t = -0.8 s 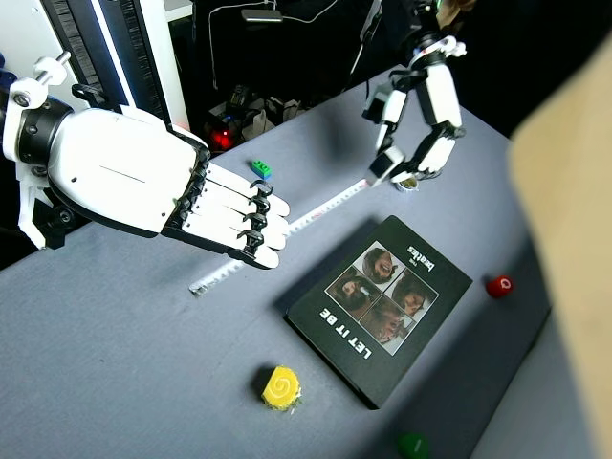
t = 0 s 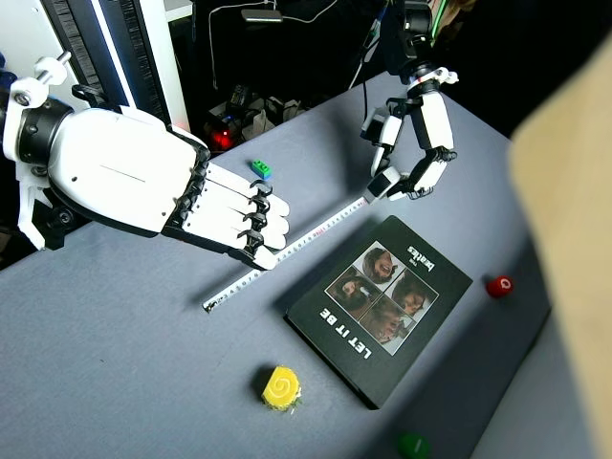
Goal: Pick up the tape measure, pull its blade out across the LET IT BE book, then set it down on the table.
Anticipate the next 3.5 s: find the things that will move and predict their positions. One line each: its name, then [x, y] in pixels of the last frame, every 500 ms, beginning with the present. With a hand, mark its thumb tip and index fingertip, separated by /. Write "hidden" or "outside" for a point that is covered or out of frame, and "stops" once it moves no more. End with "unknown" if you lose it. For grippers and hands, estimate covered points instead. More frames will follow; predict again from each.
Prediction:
silver tape measure: [304, 241] [312, 248] [310, 254] stops
left robot hand: [207, 153]/[289, 209] [207, 153]/[289, 209] [207, 154]/[288, 210] [207, 154]/[289, 210] [202, 161]/[268, 210] [191, 178]/[233, 210] [184, 188]/[208, 208] [184, 189]/[204, 208]
right robot hand: [373, 175]/[389, 195] [379, 179]/[396, 198] [384, 183]/[408, 209] [412, 179]/[448, 211] [402, 175]/[449, 217] [373, 167]/[419, 175] [333, 165]/[360, 143] [274, 175]/[297, 152]

